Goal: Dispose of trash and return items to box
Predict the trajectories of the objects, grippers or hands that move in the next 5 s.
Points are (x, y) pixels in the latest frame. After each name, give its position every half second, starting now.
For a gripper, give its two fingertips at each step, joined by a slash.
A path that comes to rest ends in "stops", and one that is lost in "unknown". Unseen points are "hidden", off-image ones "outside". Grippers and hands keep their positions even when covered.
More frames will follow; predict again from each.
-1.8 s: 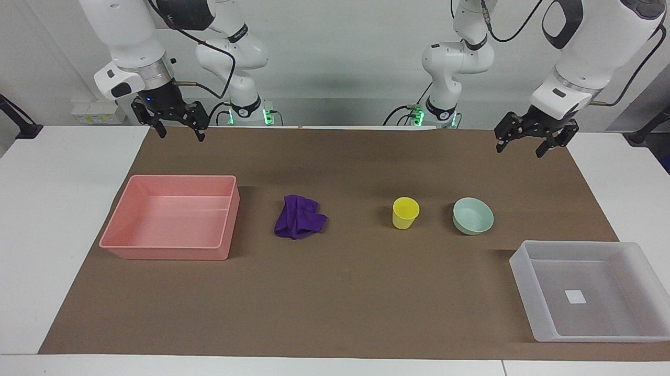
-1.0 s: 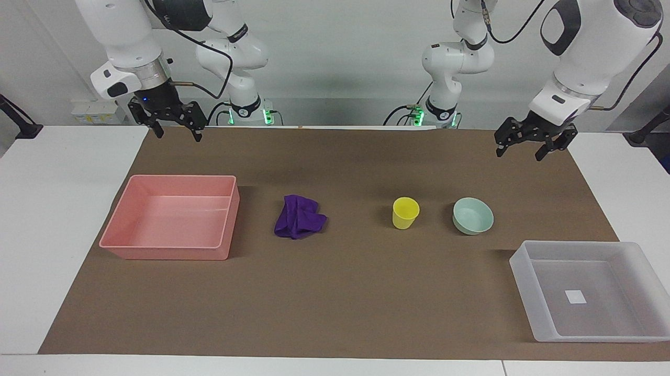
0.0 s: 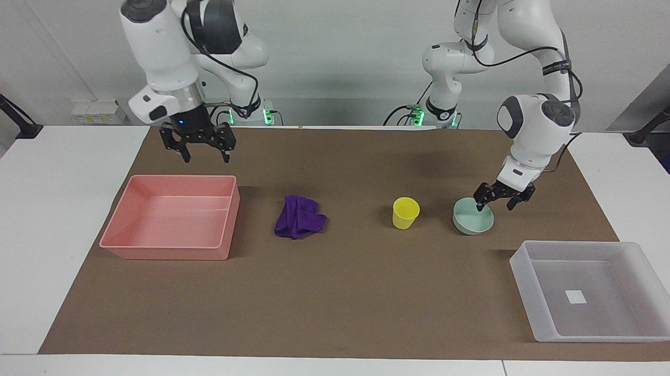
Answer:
purple cloth: (299, 217) (299, 217) (298, 220) (294, 217) (261, 205) (189, 202) (182, 212) stops
pale green bowl: (473, 216) (473, 216) (477, 215) (499, 219) (545, 239) (577, 272) (569, 286) (561, 289) stops
robot's left gripper: (481, 210)/(509, 209) (477, 219)/(503, 217) (487, 221)/(490, 221) (512, 215)/(513, 215) (566, 234)/(567, 234) (596, 269)/(597, 269) (593, 287)/(594, 287) (576, 286)/(583, 285) (563, 263)/(597, 259) (473, 228)/(506, 227) (426, 218)/(456, 221)
robot's right gripper: (190, 160)/(226, 160) (275, 212)/(305, 209) (285, 223)/(313, 219) (289, 217)/(297, 216) (270, 196)/(273, 197) (180, 197)/(184, 198) (178, 215)/(181, 215) (168, 211)/(189, 212) (177, 192)/(209, 196) (154, 143)/(189, 149) (148, 127)/(185, 132)

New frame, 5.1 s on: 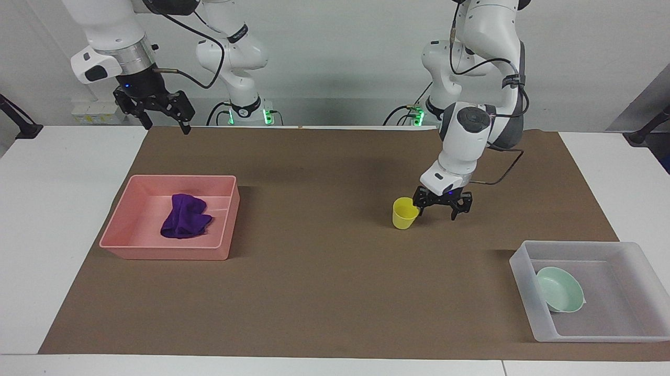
yellow cup: (405, 213) (405, 213) (405, 213) (407, 216) (465, 236) (552, 257) (581, 286) (567, 288) stops
robot's left gripper: (421, 215)/(451, 219) (414, 211)/(444, 215) (404, 214)/(427, 216) (418, 219)/(419, 219) (479, 236)/(480, 236) (571, 255)/(572, 255) (602, 284)/(603, 284) (581, 288)/(582, 288) (570, 285)/(586, 282) (538, 244)/(573, 247) (484, 197)/(520, 203)

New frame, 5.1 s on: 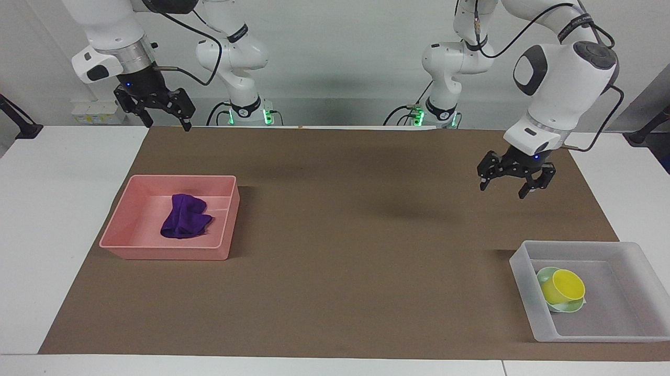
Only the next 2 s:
robot's left gripper: (485, 189)/(521, 196) (504, 157)/(543, 164) (507, 149)/(546, 155) stops

